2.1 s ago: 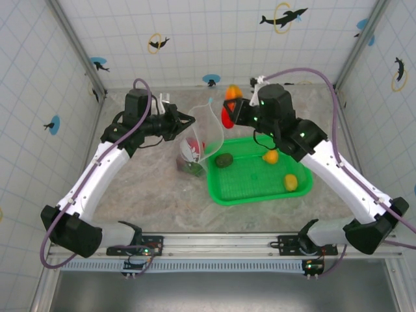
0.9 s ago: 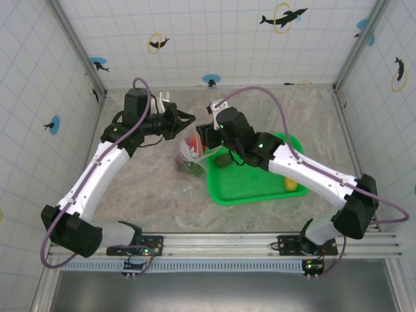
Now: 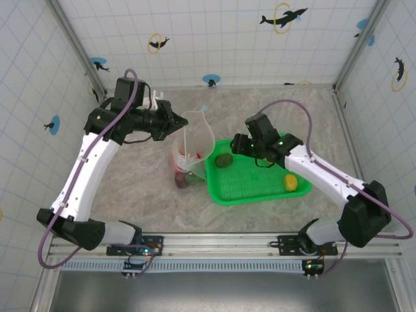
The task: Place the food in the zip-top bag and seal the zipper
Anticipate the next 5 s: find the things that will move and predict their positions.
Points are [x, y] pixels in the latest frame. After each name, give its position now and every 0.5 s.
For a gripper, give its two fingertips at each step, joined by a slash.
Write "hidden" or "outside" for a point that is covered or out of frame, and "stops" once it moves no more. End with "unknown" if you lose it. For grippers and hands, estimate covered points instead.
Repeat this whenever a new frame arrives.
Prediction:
clear zip-top bag: [193, 147] [194, 155] [192, 156] [193, 156] [194, 156] [194, 156] [193, 156] [192, 156] [196, 155] stops
red-orange mango: [180, 158] [184, 165] stops
dark green avocado: [224, 160] [224, 160] [222, 161] [227, 156] [220, 141] [205, 120] [199, 143] [196, 157] stops
bright red apple: [192, 158] [195, 168] [194, 168] [195, 168] [194, 167] [192, 167] hidden hidden hidden hidden hidden
green bell pepper: [194, 176] [197, 183] stops
robot's left gripper: [187, 122]/[187, 122] [187, 135]/[187, 135] [185, 135]/[185, 135] [184, 135]/[184, 135] [186, 133]/[186, 133] [188, 134]/[188, 134] [186, 132]/[186, 132] [186, 135]/[186, 135] [195, 135]/[195, 135] stops
robot's right gripper: [231, 144]/[246, 148] [221, 156]/[236, 166] [220, 156]/[230, 165] [222, 157]/[230, 163] [242, 132]/[251, 137] [205, 118]/[215, 116] [191, 145]/[210, 135] [211, 126]/[224, 123] [262, 160]/[279, 162] [281, 173]/[298, 177] [281, 180]/[296, 183]

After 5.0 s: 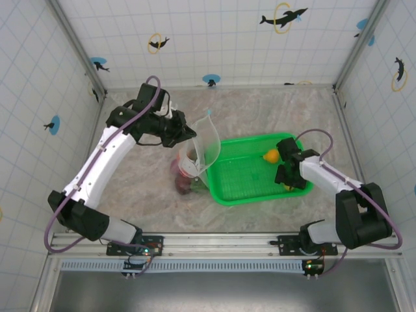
yellow lemon: [289, 183] [285, 177] [264, 141] [221, 135] [206, 150] [194, 157] stops
orange-yellow pear: [271, 156] [271, 156] [271, 156] hidden hidden [271, 156] [271, 156] [271, 156] [272, 153] [257, 140] [222, 120]
robot's left gripper: [195, 135]/[195, 135] [194, 128]/[194, 128] [199, 130]/[199, 130] [201, 127]/[201, 127] [201, 125]/[201, 125] [201, 124]/[201, 124] [201, 124]/[201, 124] stops
robot's right gripper: [281, 180]/[296, 183] [280, 175]/[289, 177] [260, 140]/[269, 142] [212, 132]/[220, 131] [204, 142]/[216, 141] [226, 121]/[236, 121] [266, 152]/[279, 155] [267, 156]/[282, 160] [266, 156]/[276, 159] [256, 144]/[267, 145] [218, 127]/[229, 122]

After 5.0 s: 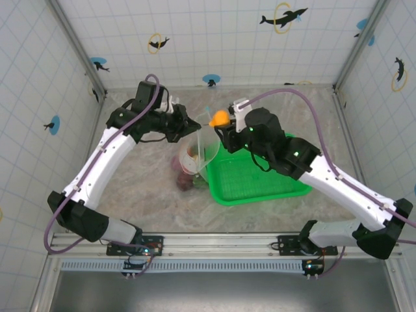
orange-yellow pear: [220, 119] [209, 134] hidden hidden [216, 127] [210, 136] hidden hidden [200, 150] stops
robot's left gripper: [200, 127]/[200, 127] [200, 126]/[200, 126] [200, 126]/[200, 126] [200, 127]/[200, 127] [200, 127]/[200, 127] [203, 127]/[203, 127] [201, 130]/[201, 130] [194, 132]/[194, 132] stops
robot's right gripper: [217, 128]/[229, 123] [209, 138]/[220, 128] [204, 143]/[214, 132] [208, 141]/[218, 128] [215, 137]/[224, 125] [207, 146]/[218, 128] [202, 142]/[215, 126] [251, 134]/[265, 131] [222, 147]/[237, 146] [206, 125]/[219, 126] [203, 126]/[213, 126]

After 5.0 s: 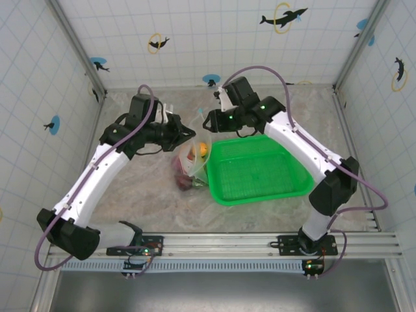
clear zip-top bag: [193, 151] [192, 150] [178, 141] [185, 159] [187, 167] [189, 174] [194, 178] stops
red-orange mango: [185, 162] [183, 160] [176, 136] [161, 171] [166, 183] [172, 195] [181, 201] [187, 203] stops
dark green avocado: hidden hidden hidden hidden hidden [164, 181] [169, 187] [172, 191] stops
yellow lemon: [196, 162] [194, 159] [186, 149] [180, 170] [183, 175] [186, 181] [191, 185] stops
orange-yellow pear: [200, 150] [194, 150] [178, 138] [172, 162] [173, 172] [174, 183] [182, 188] [187, 190] stops
bright red apple: hidden hidden [198, 144] [180, 159] [178, 167] [176, 174] [181, 179] [181, 183] stops
green bell pepper: [199, 179] [198, 179] [198, 159] [193, 177] [192, 181] [190, 184] hidden hidden hidden hidden [198, 182]
dark red fruit: [184, 181] [183, 181] [188, 161] [179, 185] [180, 191] [180, 198] [190, 201] hidden hidden hidden [194, 203]
purple onion: [181, 164] [181, 163] hidden [159, 172] [159, 184] [159, 197] [168, 204] [173, 209] stops
robot's left gripper: [195, 134]/[195, 134] [188, 129]/[191, 125] [136, 107]/[144, 103] [156, 127]/[164, 127] [169, 144]/[176, 150] [175, 149]/[180, 156] [179, 156]/[181, 159] stops
robot's right gripper: [204, 126]/[215, 126] [198, 116]/[198, 116] [174, 115]/[174, 115] [178, 126]/[178, 126] [188, 153]/[188, 153] [178, 148]/[178, 148] [180, 154]/[180, 154] [181, 157]/[181, 157] [181, 157]/[181, 157] [183, 155]/[183, 154] [199, 146]/[199, 140]

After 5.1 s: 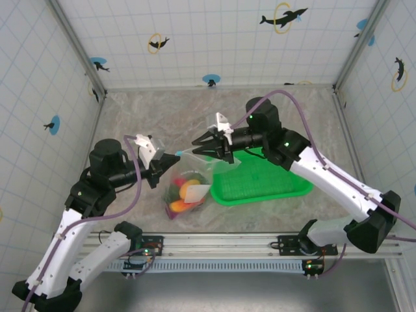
clear zip-top bag: [194, 180] [195, 181] [196, 181] [196, 181] [196, 181] [196, 181] [196, 181] [194, 181] [189, 170] [185, 168] [180, 169]
red-orange mango: [187, 205] [186, 205] [186, 205] [186, 205] [186, 205] [186, 205] [186, 205] [187, 203] [176, 191] [173, 191] [167, 191]
dark green avocado: [173, 193] [174, 194] [174, 194] [174, 194] [174, 194] [174, 194] [174, 194] [173, 192] [167, 175] [164, 175] [159, 175]
yellow lemon: [192, 186] [193, 186] [193, 186] [193, 186] [193, 186] [193, 186] [193, 186] [193, 186] [190, 179] [186, 178] [181, 180]
orange-yellow pear: [187, 190] [187, 190] [188, 190] [187, 190] [188, 191] [188, 191] [188, 191] [188, 190] [180, 181] [176, 180] [170, 181]
bright red apple: [180, 184] [180, 184] [180, 185] [180, 185] [180, 185] [180, 185] [180, 185] [181, 183] [183, 171] [180, 171] [176, 172]
dark red fruit: [194, 203] [194, 203] [194, 203] [194, 203] [194, 203] [194, 203] [194, 203] [194, 202] [188, 193] [186, 193] [183, 194]
purple onion: [174, 210] [174, 211] [174, 211] [174, 211] [174, 211] [174, 211] [174, 211] [174, 209] [168, 192] [166, 193] [164, 193]
robot's left gripper: [179, 158]/[179, 158] [181, 159]/[181, 159] [182, 159]/[182, 159] [182, 159]/[182, 159] [183, 159]/[183, 159] [182, 159]/[182, 159] [181, 159]/[181, 159] [177, 154]/[177, 154] [163, 144]/[163, 144] [151, 141]/[151, 141] [145, 143]/[145, 143]
robot's right gripper: [194, 151]/[194, 144] [183, 159]/[183, 151] [181, 157]/[180, 152] [182, 157]/[181, 152] [183, 157]/[182, 154] [181, 158]/[180, 157] [181, 158]/[181, 156] [188, 154]/[188, 153] [203, 152]/[204, 150] [222, 160]/[223, 159] [225, 161]/[226, 160]

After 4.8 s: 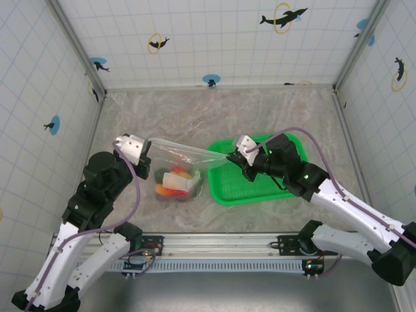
clear zip-top bag: [183, 167] [176, 171] [185, 170] [181, 166] [177, 161] [174, 158] [174, 158] [174, 158] [173, 159] stops
red-orange mango: [172, 190] [161, 193] [175, 198] [171, 187] [167, 176] [164, 170] [164, 170] [164, 170] [163, 171] [162, 173] [161, 174]
dark green avocado: [162, 175] [155, 174] [163, 185] [161, 178] [158, 171] [157, 166] [157, 166] [157, 166] [157, 165] stops
yellow lemon: [184, 177] [177, 183] [189, 184] [188, 173] [187, 163] [186, 157] [186, 157] [186, 157] [185, 155] stops
orange-yellow pear: [174, 179] [164, 183] [171, 183] hidden hidden hidden hidden hidden hidden hidden hidden
green plastic basket: [259, 169] [259, 169] [259, 169] [259, 169] [259, 169] [259, 169] [259, 169] [259, 169] [252, 150] [245, 131] [240, 120]
green bell pepper: [194, 179] [190, 182] [199, 189] [195, 182] [192, 174] [190, 170] [190, 170] [190, 170] [190, 169] stops
dark red fruit: [185, 193] [181, 195] [188, 206] [185, 197] [182, 187] [179, 181] [179, 181] [179, 181] [181, 182] stops
purple onion: [164, 193] hidden [167, 207] [164, 199] [162, 190] [160, 185] [160, 185] [160, 185] [161, 186] stops
robot's left gripper: [148, 142]/[148, 142] [135, 150]/[135, 150] [149, 139]/[149, 139] [141, 133]/[141, 133] [131, 132]/[151, 125] [117, 153]/[139, 144] [122, 160]/[145, 154] [130, 160]/[152, 156] [129, 158]/[152, 154] [118, 170]/[139, 163] [122, 165]/[143, 160]
robot's right gripper: [229, 157]/[230, 156] [222, 163]/[223, 162] [221, 139]/[222, 137] [217, 110]/[229, 103] [241, 115]/[265, 106] [291, 138]/[318, 141] [287, 186]/[287, 186] [276, 210]/[279, 209] [254, 154]/[264, 155] [290, 161]/[309, 164] [299, 158]/[318, 164]

